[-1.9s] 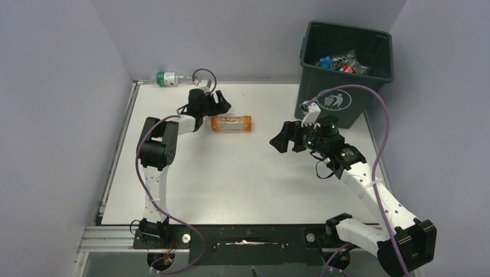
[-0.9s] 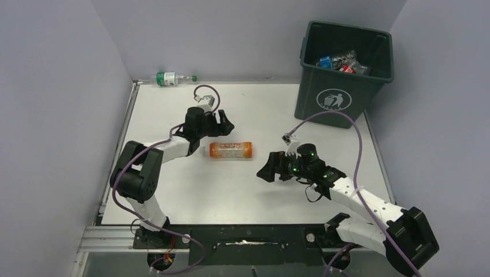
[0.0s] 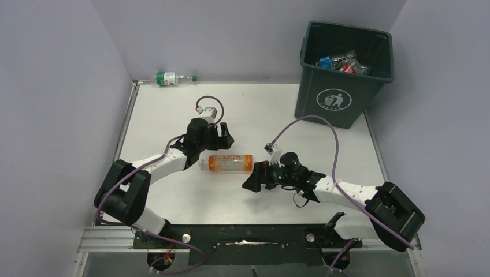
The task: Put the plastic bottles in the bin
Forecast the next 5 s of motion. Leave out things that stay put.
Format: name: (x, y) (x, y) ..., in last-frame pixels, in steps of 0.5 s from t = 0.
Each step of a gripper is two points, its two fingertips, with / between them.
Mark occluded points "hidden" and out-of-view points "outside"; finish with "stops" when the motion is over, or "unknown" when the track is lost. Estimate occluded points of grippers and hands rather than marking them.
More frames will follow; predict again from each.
orange-label plastic bottle: (228, 163) (228, 164) (228, 162) (228, 160) (229, 160) (235, 161) (239, 161) (240, 161) (239, 161) (249, 146) (283, 94)
robot's left gripper: (218, 139)/(232, 140) (217, 137)/(231, 137) (214, 140)/(229, 139) (211, 147)/(226, 146) (211, 154)/(225, 152) (218, 158)/(232, 157) (230, 164)/(243, 163) (237, 166)/(248, 166) (235, 159)/(247, 161) (207, 145)/(221, 142) (207, 144)/(220, 141)
robot's right gripper: (244, 185)/(257, 181) (242, 191)/(254, 186) (239, 185)/(251, 181) (237, 180)/(249, 176) (235, 173)/(248, 170) (240, 157)/(253, 157) (237, 152)/(250, 153) (235, 156)/(249, 157) (236, 156)/(244, 157) (246, 148)/(255, 148) (275, 91)/(285, 91)

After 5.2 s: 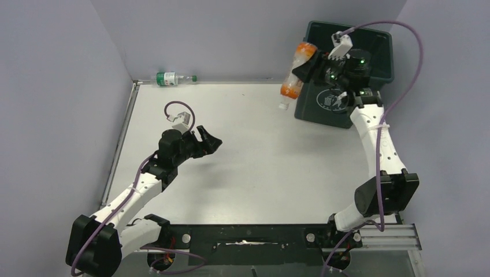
orange-label plastic bottle: (297, 74) (352, 39) (362, 39) (350, 63) (352, 66) (353, 69) stops
green-label clear plastic bottle: (173, 79) (173, 79) (173, 79) (173, 79) (173, 79) (173, 79) (173, 79) (173, 79) (173, 79) (184, 79) (202, 79)
robot's left gripper: (207, 144)/(220, 141) (207, 143)/(220, 141) (208, 144)/(221, 141) (208, 138)/(221, 135) (198, 112)/(215, 108) (166, 85)/(182, 79) (160, 70)/(176, 67) (152, 67)/(167, 64) (152, 71)/(166, 68) (164, 73)/(176, 71) (187, 87)/(198, 86)
robot's right gripper: (294, 71)/(304, 71) (353, 34)/(362, 37) (362, 34)/(368, 40) (358, 37)/(369, 44) (357, 46)/(375, 49) (304, 86)/(321, 86) (261, 119)/(275, 118) (254, 126)/(268, 126) (253, 126)/(266, 125) (252, 126)/(265, 125) (255, 118)/(267, 118)

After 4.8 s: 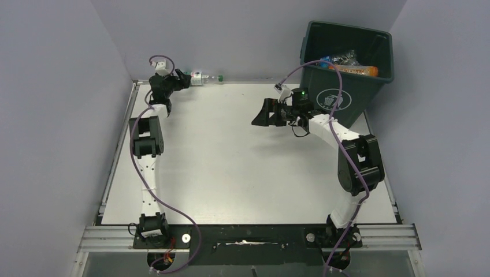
orange-label plastic bottle: (354, 70) (354, 70) (354, 69) (354, 69) (354, 69) (357, 68) (362, 67) stops
green-label clear plastic bottle: (200, 79) (204, 79) (204, 79) (207, 79) (212, 79) (241, 84) (253, 92) (252, 90) (254, 93) (252, 96) (247, 109)
dark green bin: (345, 73) (345, 73) (345, 72) (345, 72) (345, 72) (348, 71) (353, 70) stops
robot's left gripper: (178, 77)/(190, 76) (192, 91)/(202, 90) (177, 86)/(186, 83) (179, 73)/(187, 72) (189, 76)/(198, 75) (221, 91)/(227, 91) (230, 93)/(234, 96) (236, 80)/(241, 83) (241, 96)/(244, 97) (243, 100)/(245, 101) (240, 108)/(244, 108)
robot's right gripper: (253, 123)/(265, 123) (252, 97)/(264, 97) (249, 89)/(261, 90) (247, 86)/(259, 87) (249, 87)/(260, 88) (255, 85)/(265, 86) (261, 90)/(272, 92) (263, 89)/(274, 92) (258, 92)/(267, 94) (255, 96)/(262, 97) (247, 108)/(253, 108)

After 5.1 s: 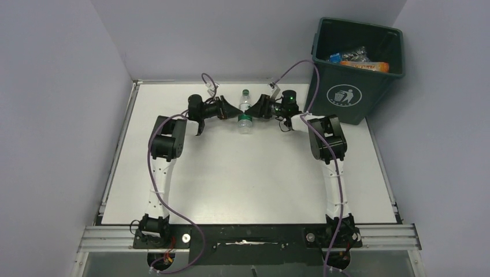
green-label clear plastic bottle: (245, 113) (244, 125) (243, 136) (243, 142) (247, 131) (250, 121) (250, 124) (247, 141) (255, 158) (264, 163) (273, 168)
robot's left gripper: (238, 112)/(243, 112) (237, 132)/(243, 129) (238, 139)/(249, 137) (237, 140)/(251, 141) (239, 143)/(248, 144) (239, 141)/(247, 142) (261, 99)/(270, 101) (244, 145)/(252, 147) (245, 143)/(258, 145) (240, 144)/(255, 147) (234, 144)/(249, 146)
robot's right gripper: (245, 114)/(250, 115) (239, 137)/(246, 137) (244, 149)/(256, 148) (252, 147)/(265, 145) (258, 150)/(272, 147) (266, 153)/(281, 150) (273, 156)/(289, 153) (269, 160)/(284, 158) (266, 163)/(281, 161) (261, 162)/(276, 161) (257, 156)/(273, 156)

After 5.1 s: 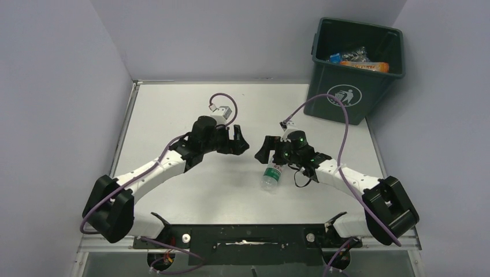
green-label clear plastic bottle: (274, 168) (274, 168) (274, 168) (275, 167) (272, 163) (271, 146) (289, 104) (328, 51) (340, 38) (338, 50) (337, 56)
robot's left gripper: (232, 143)/(248, 145) (219, 143)/(235, 144) (218, 143)/(234, 144) (220, 147)/(235, 148) (219, 147)/(234, 148) (219, 146)/(234, 146) (219, 147)/(234, 148) (218, 147)/(233, 147) (217, 146)/(233, 147) (212, 138)/(229, 139) (195, 131)/(214, 131)
robot's right gripper: (257, 156)/(273, 155) (257, 148)/(275, 149) (265, 157)/(285, 158) (263, 169)/(283, 172) (260, 171)/(278, 172) (263, 163)/(273, 163) (278, 101)/(289, 101) (317, 42)/(329, 45) (336, 30)/(352, 34) (337, 44)/(359, 49) (332, 104)/(356, 106)

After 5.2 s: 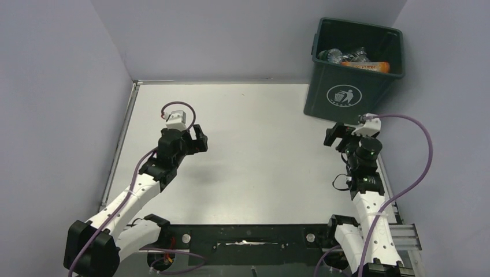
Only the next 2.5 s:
robot's left gripper: (186, 139)/(205, 137) (161, 152)/(180, 147) (153, 153)/(171, 148) (151, 148)/(169, 143) (158, 146)/(176, 144) (159, 146)/(177, 144)
robot's right gripper: (329, 130)/(351, 134) (332, 151)/(353, 159) (338, 145)/(358, 154) (333, 142)/(355, 148) stops

